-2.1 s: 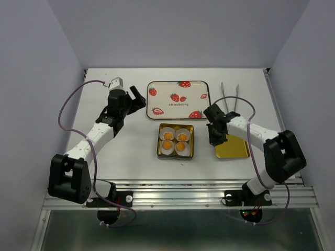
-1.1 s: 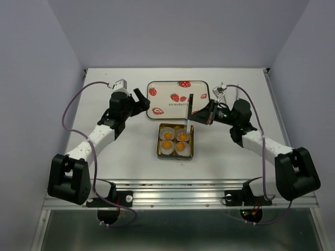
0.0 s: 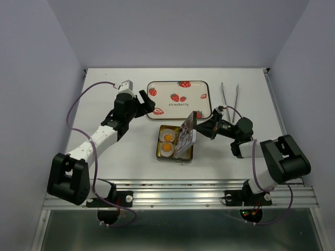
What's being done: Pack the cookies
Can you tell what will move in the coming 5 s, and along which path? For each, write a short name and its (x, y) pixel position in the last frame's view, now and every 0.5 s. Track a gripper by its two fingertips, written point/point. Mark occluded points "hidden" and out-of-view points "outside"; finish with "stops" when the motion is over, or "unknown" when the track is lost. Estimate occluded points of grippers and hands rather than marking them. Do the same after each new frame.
snowman tin lid: (186, 134) (188, 139) (189, 145) (188, 143) (186, 141) (182, 143) (177, 145) (177, 145) (177, 145) (177, 142) (176, 139)
robot's left gripper: (140, 107)/(154, 103) (141, 109)/(155, 105) (141, 108)/(156, 104) (143, 106)/(158, 101) (144, 104)/(159, 99) (144, 104)/(159, 100) (142, 111)/(158, 106) (145, 128)/(160, 124) (155, 133)/(162, 131) (156, 132)/(160, 131) (156, 125)/(160, 124)
robot's right gripper: (193, 127)/(193, 127) (198, 133)/(198, 135) (200, 145)/(199, 152) (198, 139)/(199, 142) (202, 147)/(205, 148) (194, 143)/(197, 144) (192, 140)/(194, 141) (191, 137)/(193, 138) (190, 137)/(192, 138) (190, 136)/(192, 137) (188, 132)/(191, 133)

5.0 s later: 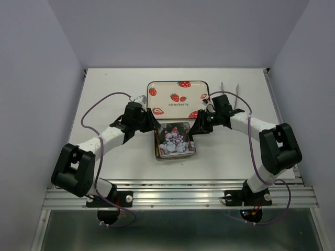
snowman tin lid: (176, 139) (176, 138) (174, 137) (174, 137) (174, 137) (171, 138) (169, 138) stops
robot's left gripper: (156, 126)/(160, 125) (154, 124)/(159, 123) (149, 125)/(155, 124) (142, 127)/(157, 123) (148, 134)/(161, 130) (150, 134)/(163, 130) (150, 134)/(163, 130) (148, 133)/(162, 129) (140, 121)/(152, 117) (154, 123)/(156, 123) (153, 124)/(154, 124)
robot's right gripper: (189, 132)/(191, 133) (184, 134)/(187, 135) (185, 127)/(191, 128) (184, 129)/(192, 130) (183, 131)/(191, 133) (180, 134)/(187, 135) (177, 133)/(184, 134) (178, 133)/(186, 134) (182, 124)/(186, 123) (177, 123)/(177, 122) (177, 124)/(178, 124)

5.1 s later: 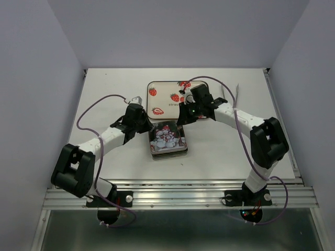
robot's left gripper: (151, 126)/(152, 125) (154, 130)/(157, 129) (151, 141)/(155, 140) (162, 167)/(162, 167) (162, 165)/(162, 165) (160, 164)/(160, 164) (160, 159)/(160, 159) (160, 154)/(160, 154) (154, 152)/(154, 152) (146, 131)/(147, 130) (155, 138)/(155, 138)
robot's right gripper: (177, 124)/(178, 124) (180, 135)/(181, 134) (173, 113)/(174, 112) (164, 113)/(165, 113) (166, 121)/(166, 120) (166, 124)/(166, 124) (165, 126)/(165, 125) (165, 126)/(165, 126) (164, 112)/(164, 111) (174, 138)/(174, 138) (174, 144)/(174, 144)

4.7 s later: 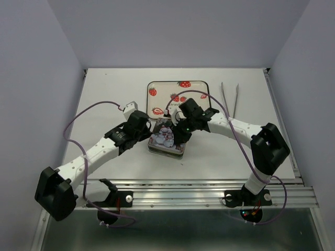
robot's left gripper: (149, 131)/(149, 131) (157, 140)/(157, 140) (154, 140)/(156, 140) (145, 148)/(146, 148) (152, 159)/(152, 159) (155, 156)/(155, 156) (156, 155)/(156, 155) (156, 154)/(156, 154) (156, 155)/(156, 155) (143, 150)/(154, 141) (138, 144)/(149, 135)
robot's right gripper: (175, 143)/(175, 143) (173, 145)/(173, 145) (172, 144)/(172, 144) (168, 124)/(177, 117) (169, 126)/(179, 121) (168, 130)/(176, 125) (170, 130)/(176, 124) (170, 129)/(176, 123) (170, 128)/(176, 121) (173, 124)/(182, 118) (173, 124)/(183, 118)

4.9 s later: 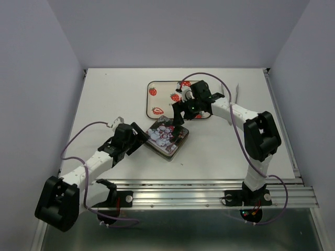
snowman tin lid: (166, 136) (170, 136) (171, 135) (170, 134) (168, 135) (166, 134) (165, 131) (164, 129) (164, 131) (164, 134) (164, 136)
robot's left gripper: (137, 145)/(148, 136) (145, 136)/(148, 134) (148, 133)/(149, 132) (147, 133)/(149, 132) (144, 137)/(149, 134) (141, 139)/(150, 132) (140, 139)/(150, 132) (140, 137)/(150, 131) (138, 136)/(148, 129) (138, 139)/(148, 132) (139, 140)/(149, 133)
robot's right gripper: (173, 124)/(183, 118) (173, 125)/(183, 120) (174, 129)/(182, 126) (176, 124)/(181, 123) (176, 124)/(179, 123) (176, 123)/(179, 123) (177, 121)/(177, 121) (176, 117)/(176, 118) (176, 120)/(176, 120) (175, 124)/(175, 124) (175, 126)/(175, 126)

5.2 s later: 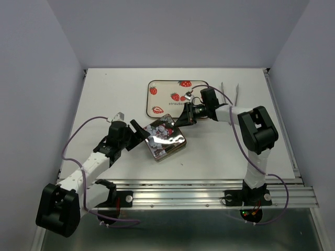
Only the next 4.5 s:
robot's left gripper: (139, 141)/(149, 134) (139, 141)/(150, 134) (140, 139)/(151, 132) (141, 137)/(152, 131) (144, 137)/(153, 131) (145, 135)/(152, 132) (137, 130)/(148, 124) (150, 126)/(152, 125) (150, 129)/(151, 129) (109, 105)/(124, 94)
robot's right gripper: (174, 125)/(175, 126) (174, 125)/(175, 125) (176, 123)/(181, 124) (178, 122)/(185, 122) (176, 127)/(178, 128) (175, 127)/(179, 127) (177, 119)/(179, 118) (170, 120)/(170, 120) (171, 119)/(171, 119) (209, 92)/(224, 95)

